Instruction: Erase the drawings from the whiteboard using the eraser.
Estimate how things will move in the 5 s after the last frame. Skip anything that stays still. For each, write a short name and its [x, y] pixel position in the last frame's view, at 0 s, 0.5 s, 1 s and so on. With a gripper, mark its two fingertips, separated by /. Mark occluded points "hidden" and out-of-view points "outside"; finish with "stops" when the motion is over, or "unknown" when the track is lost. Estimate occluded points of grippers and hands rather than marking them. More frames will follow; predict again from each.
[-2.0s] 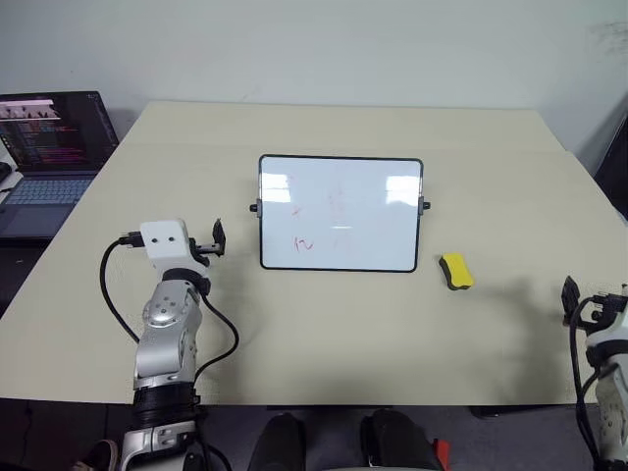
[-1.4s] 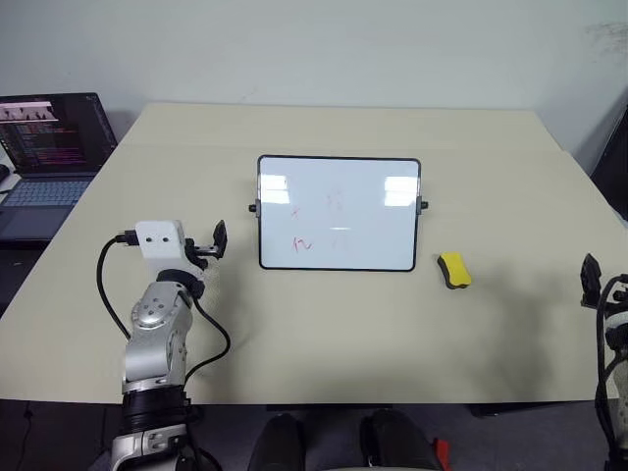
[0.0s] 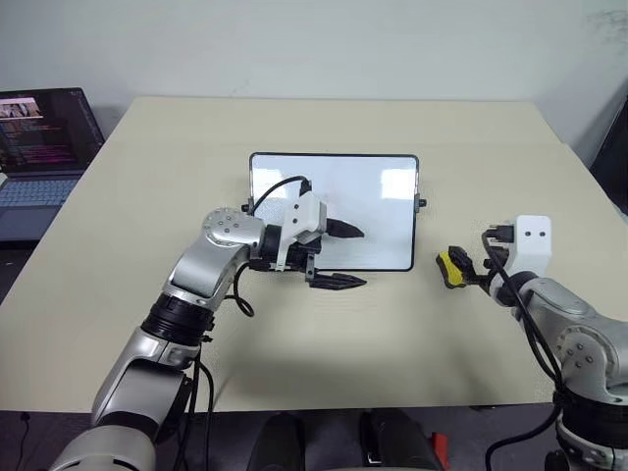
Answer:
yellow and black eraser: [454, 271] [454, 271] [454, 269] [454, 259] [414, 231] [300, 193] [298, 190] [294, 187] [294, 185] [295, 184] [301, 189]
left gripper: [365, 235]/[368, 283] [372, 237]/[374, 285] [374, 239]/[376, 287] [362, 242]/[368, 287] [286, 205]/[310, 242] [235, 205]/[266, 235] [237, 206]/[268, 232] [238, 206]/[269, 229] [239, 203]/[270, 225] stops
right gripper: [449, 246]/[493, 230] [441, 253]/[482, 244] [439, 255]/[466, 251] [440, 246]/[463, 242] [391, 226]/[416, 217] [282, 198]/[302, 181] [282, 195]/[299, 177] [278, 191]/[294, 174] [279, 189]/[294, 173] [280, 187]/[295, 171] [285, 193]/[300, 176]

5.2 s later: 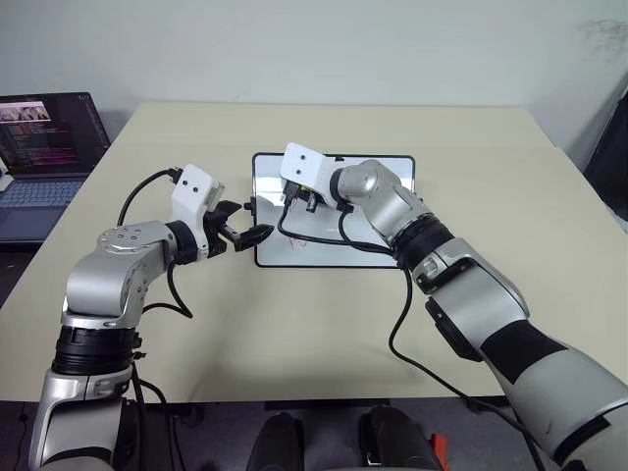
yellow and black eraser: [302, 190] [293, 184] hidden [322, 179] [349, 222] [330, 225] hidden hidden hidden hidden hidden
left gripper: [242, 206]/[275, 227] [245, 206]/[276, 227] [249, 207]/[278, 229] [241, 220]/[270, 242] [235, 234]/[264, 255] [234, 238]/[263, 258] [240, 239]/[268, 261] [244, 241]/[271, 264] [245, 243]/[272, 266] [246, 244]/[273, 266] [245, 247]/[270, 271]
right gripper: [286, 195]/[301, 178] [277, 190]/[292, 172] [277, 195]/[289, 175] [304, 183]/[323, 166] [329, 226]/[350, 208] [315, 229]/[332, 212] [291, 216]/[304, 197] [286, 196]/[298, 175] [288, 197]/[301, 175] [292, 206]/[304, 186] [312, 228]/[326, 208]

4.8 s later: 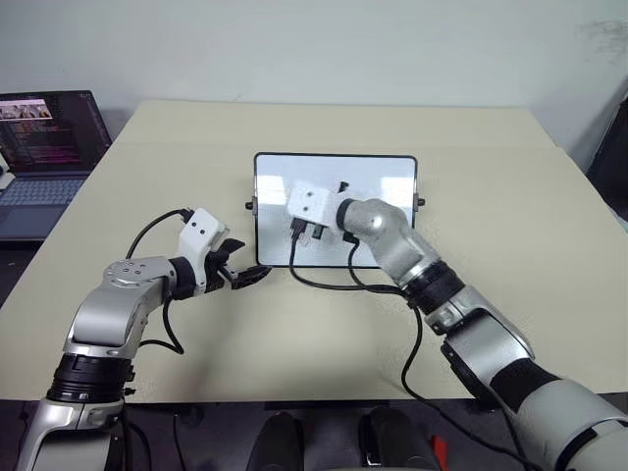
yellow and black eraser: hidden [366, 253] [369, 269] hidden [309, 239] [303, 230] [304, 228] [311, 242] [315, 229] [319, 230] [307, 234]
left gripper: [246, 244]/[273, 267] [242, 252]/[266, 278] [239, 254]/[263, 281] [236, 260]/[259, 287] [242, 259]/[263, 288] [247, 260]/[268, 290] [248, 262]/[269, 291] stops
right gripper: [294, 213]/[306, 192] [348, 258]/[367, 238] [351, 273]/[371, 255] [313, 253]/[322, 232] [291, 251]/[294, 229] [289, 243]/[290, 221] [291, 240]/[292, 219] [299, 254]/[297, 234] [301, 242]/[301, 222] [305, 243]/[304, 223] [292, 247]/[291, 226]

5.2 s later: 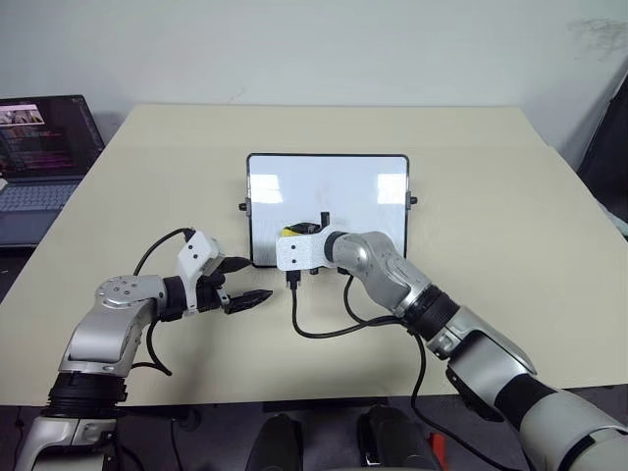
yellow and black eraser: [300, 235] [305, 231] [310, 225] [316, 220] [324, 209] [330, 211] [336, 205] [342, 185] [353, 233] [361, 252] [421, 262]
left gripper: [252, 262]/[274, 291] [254, 261]/[275, 291] [255, 261]/[277, 290] [257, 260]/[279, 289] [260, 260]/[280, 289] [262, 260]/[282, 289] [264, 260]/[283, 290] [265, 261]/[285, 290] [268, 257]/[287, 287] [280, 239]/[299, 270] [321, 226]/[334, 266]
right gripper: [286, 248]/[285, 228] [289, 242]/[292, 222] [294, 234]/[302, 214] [299, 227]/[312, 207] [308, 215]/[320, 196] [314, 218]/[326, 197] [320, 212]/[332, 190] [327, 192]/[339, 171] [339, 242]/[340, 220] [347, 260]/[348, 238] [401, 261]/[418, 246]

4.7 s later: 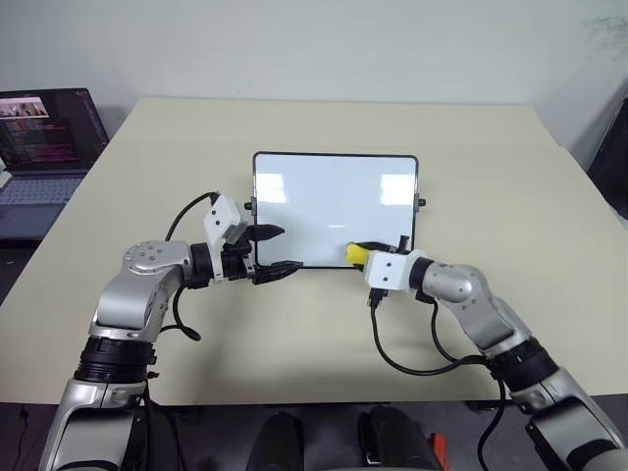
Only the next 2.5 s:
yellow and black eraser: [364, 257] [458, 265] [486, 277] [480, 278] stops
left gripper: [286, 231]/[304, 263] [344, 224]/[354, 269] [410, 254]/[408, 305] [415, 250]/[414, 300] [306, 226]/[328, 259] [178, 241]/[226, 245]
right gripper: [349, 265]/[352, 243] [436, 258]/[461, 248] [470, 266]/[495, 261] [462, 263]/[494, 260] [442, 258]/[489, 251] [452, 246]/[499, 244]

